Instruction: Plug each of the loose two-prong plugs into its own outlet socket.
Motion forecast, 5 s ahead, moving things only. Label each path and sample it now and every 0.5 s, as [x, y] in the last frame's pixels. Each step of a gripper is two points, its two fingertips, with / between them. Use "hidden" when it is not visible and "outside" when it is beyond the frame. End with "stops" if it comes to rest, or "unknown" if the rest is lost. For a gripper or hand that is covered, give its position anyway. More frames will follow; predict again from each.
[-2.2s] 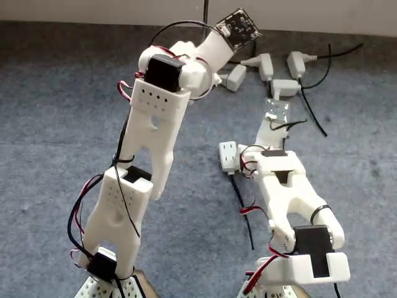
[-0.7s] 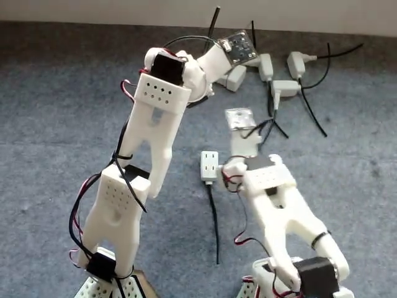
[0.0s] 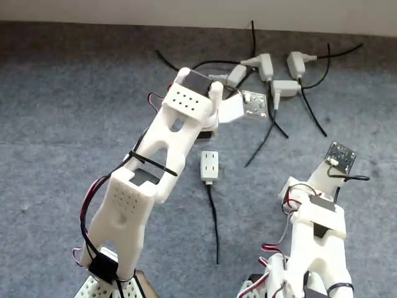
white two-prong plug with black cord: [213, 123] [221, 140] [218, 137] [248, 161] [258, 168] [258, 168] [258, 168] [257, 162] [257, 165] [261, 177] [258, 174]
left gripper: [209, 136]/[207, 129] [215, 153]/[213, 146] [215, 150]/[212, 142] [246, 173]/[243, 166] [255, 180]/[252, 173] [256, 181]/[253, 173] [256, 181]/[252, 174] [256, 176]/[252, 168] [256, 178]/[252, 171] [259, 190]/[255, 183] [257, 188]/[253, 181]
right gripper: [287, 196]/[293, 201] [287, 196]/[294, 200] [287, 191]/[294, 196] [288, 164]/[301, 169] [285, 155]/[301, 160] [283, 152]/[302, 157] [287, 150]/[305, 155] [296, 147]/[311, 151] [305, 140]/[315, 143] [292, 133]/[298, 131] [282, 133]/[288, 133]

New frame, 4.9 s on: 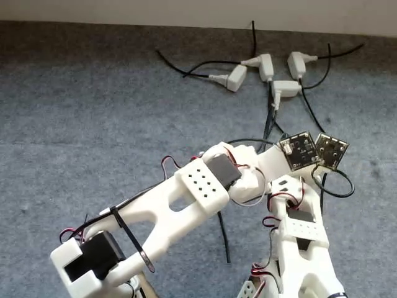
white two-prong plug with black cord: [258, 176] [257, 169] [262, 151] [260, 125] [236, 120] [230, 132] [223, 144] [222, 124] [226, 97] [235, 103] [244, 109]
left gripper: [257, 189]/[253, 182] [256, 183]/[251, 176] [261, 168]/[254, 160] [260, 143]/[252, 136] [236, 136]/[229, 130] [229, 147]/[221, 140] [221, 158]/[214, 151] [227, 136]/[219, 132] [240, 106]/[232, 105] [251, 109]/[243, 108] [261, 112]/[255, 110]
right gripper: [282, 134]/[288, 135] [281, 129]/[287, 127] [283, 124]/[290, 125] [283, 144]/[291, 148] [285, 153]/[293, 157] [285, 153]/[293, 157] [285, 153]/[293, 157] [285, 152]/[294, 157] [286, 153]/[299, 159] [287, 155]/[306, 163] [288, 158]/[313, 168]

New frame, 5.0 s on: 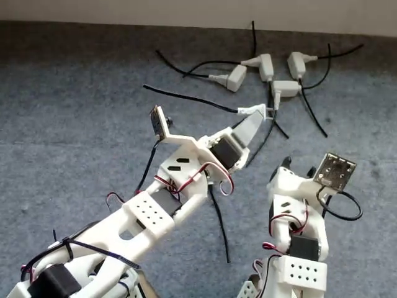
white two-prong plug with black cord: [244, 109] [257, 133] [262, 148] [261, 147] [256, 150] [251, 138] [226, 155] [201, 173] [168, 188] [150, 191] [150, 191]
left gripper: [261, 112]/[255, 110] [272, 136]/[266, 134] [277, 153]/[270, 151] [277, 151]/[270, 150] [271, 155]/[265, 153] [265, 142]/[259, 140] [236, 163]/[230, 160] [206, 184]/[200, 180] [174, 197]/[168, 192] [157, 198]/[155, 190] [156, 199]/[155, 187]
right gripper: [288, 158]/[313, 168] [274, 157]/[300, 163] [279, 153]/[306, 159] [285, 147]/[312, 155] [297, 145]/[323, 155] [307, 155]/[332, 166] [306, 164]/[328, 176] [304, 173]/[325, 185] [303, 178]/[323, 191] stops

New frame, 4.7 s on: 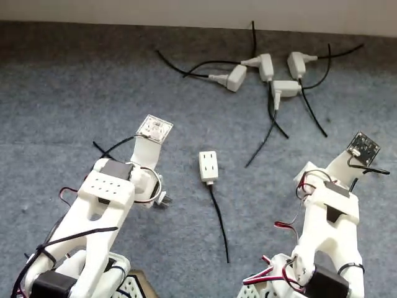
left gripper: [156, 199]/[155, 188] [155, 199]/[156, 187] [156, 199]/[162, 187] [155, 199]/[157, 187] [157, 197]/[156, 184] [152, 193]/[152, 181] [147, 189]/[148, 177] [150, 194]/[155, 182] [154, 198]/[160, 187] stops

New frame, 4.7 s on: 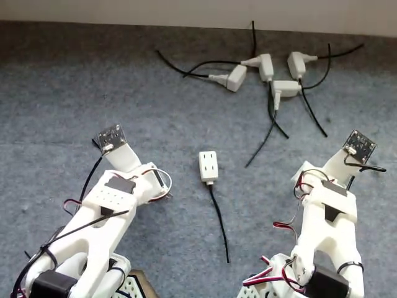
white two-prong plug with black cord: [150, 188] [152, 185] [154, 183] [156, 181] [156, 181] [156, 181] [154, 181] [152, 181] [154, 177] [172, 159] [190, 141]
left gripper: [154, 195]/[159, 189] [157, 196]/[160, 189] [159, 197]/[161, 189] [162, 193]/[163, 184] [164, 189]/[169, 181] [166, 199]/[176, 185] [161, 198]/[169, 187] [155, 196]/[162, 188] [155, 191]/[160, 185] [177, 169]/[177, 166] [198, 147]/[193, 147]
right gripper: [301, 178]/[320, 189] [301, 178]/[320, 189] [301, 178]/[320, 189] [301, 178]/[320, 189] [301, 178]/[320, 189] [301, 178]/[320, 189] [301, 178]/[320, 189] [301, 178]/[320, 189] [298, 177]/[318, 189] [284, 177]/[305, 185] [270, 176]/[292, 182]

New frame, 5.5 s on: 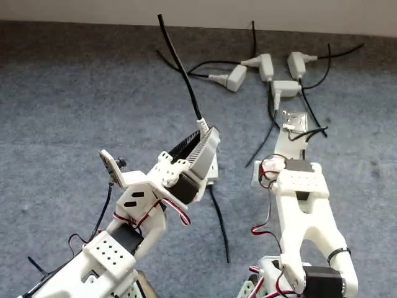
white two-prong plug with black cord: [204, 125] [204, 122] [205, 121] [204, 121] [207, 124] [211, 128] [212, 134] [213, 142] [214, 149] [223, 163] [203, 145]
left gripper: [215, 129]/[206, 130] [216, 125]/[208, 127] [217, 124]/[208, 127] [216, 124]/[208, 126] [220, 127]/[211, 129] [223, 130]/[214, 133] [225, 135]/[217, 136] [227, 139]/[219, 139] [230, 144]/[222, 142] [238, 158]/[231, 156] [217, 142]/[210, 141]
right gripper: [258, 173]/[281, 178] [239, 176]/[264, 175] [225, 193]/[250, 188] [211, 185]/[236, 179] [215, 175]/[240, 169] [218, 164]/[244, 159] [226, 153]/[252, 150] [234, 143]/[261, 141] [243, 132]/[270, 133] [267, 136]/[293, 139] [278, 172]/[302, 179]

